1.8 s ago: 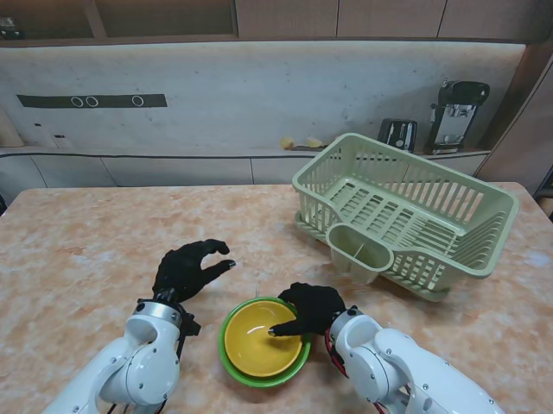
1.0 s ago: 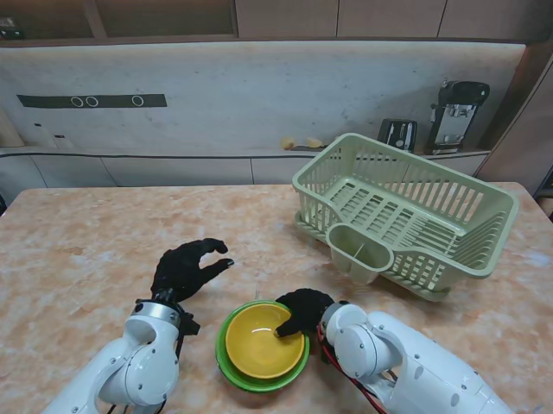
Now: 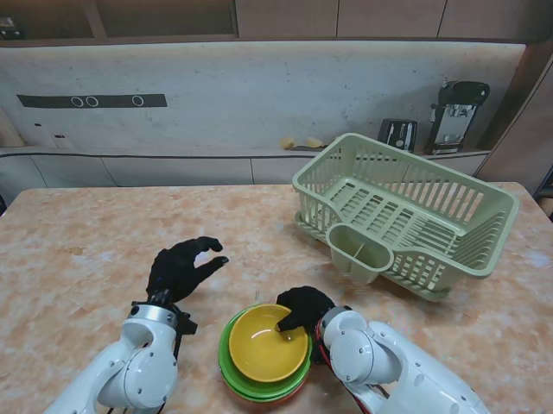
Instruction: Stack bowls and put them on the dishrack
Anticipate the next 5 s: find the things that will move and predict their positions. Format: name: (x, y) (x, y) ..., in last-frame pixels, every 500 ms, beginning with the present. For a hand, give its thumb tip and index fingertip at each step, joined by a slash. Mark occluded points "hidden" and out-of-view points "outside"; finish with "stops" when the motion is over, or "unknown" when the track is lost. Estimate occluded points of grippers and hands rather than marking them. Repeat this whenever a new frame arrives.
stack of yellow, green and orange bowls: (265, 354) (262, 346) (266, 339) (274, 333) (278, 321) (279, 300) (285, 273) (312, 238) (346, 209) (369, 196) (390, 185)
right hand: (276, 328)/(277, 301) (276, 320)/(280, 298) (277, 311)/(280, 291) (281, 299)/(281, 282) (281, 287)/(282, 271) (281, 268)/(284, 255) (288, 244)/(292, 230) (316, 210)/(321, 195) (351, 180)/(357, 165) (375, 166)/(381, 151) (396, 155)/(401, 140)

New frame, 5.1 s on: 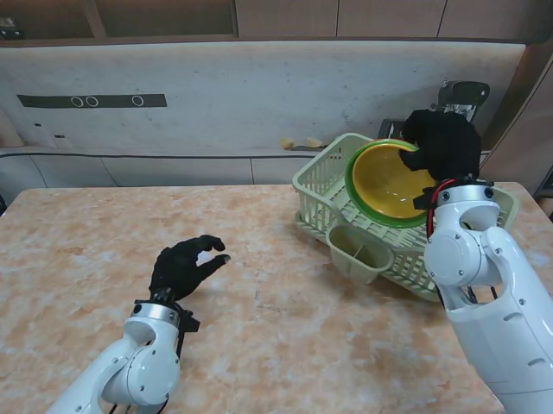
stack of yellow, green and orange bowls: (394, 184) (391, 177) (383, 182) (380, 186) (381, 189) (379, 192) (377, 195) (373, 199) (370, 202) stops
right hand: (400, 153)/(405, 138) (397, 146)/(402, 131) (388, 154)/(391, 139) (385, 158)/(389, 143) (387, 162)/(391, 146) (387, 167)/(391, 152) (386, 172)/(390, 157) (383, 177)/(387, 163) (381, 180)/(386, 167) stops

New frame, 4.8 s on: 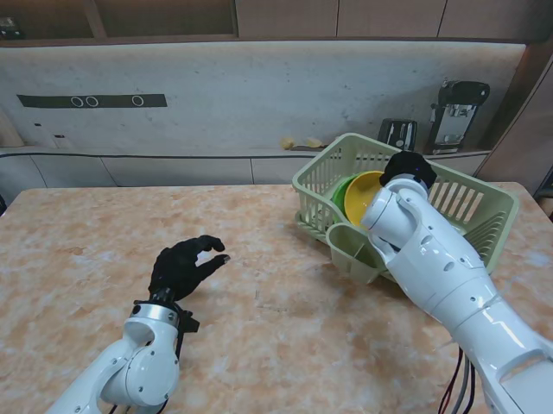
left hand: (229, 258)/(224, 248) (229, 258)/(223, 248) (228, 258)/(223, 248) (228, 258)/(223, 248) (229, 258)/(223, 249) (230, 258)/(224, 249) (231, 258)/(225, 249) (233, 259)/(228, 250) (235, 260)/(231, 251) (239, 262)/(234, 252) (242, 263)/(237, 253)
right hand: (380, 181)/(385, 169) (378, 180)/(383, 167) (374, 179)/(379, 165) (371, 179)/(378, 163) (370, 178)/(377, 162) (366, 178)/(373, 165) (362, 180)/(369, 168) (353, 196)/(355, 183) (343, 212)/(341, 199) (333, 228)/(332, 218) (319, 248)/(319, 239)

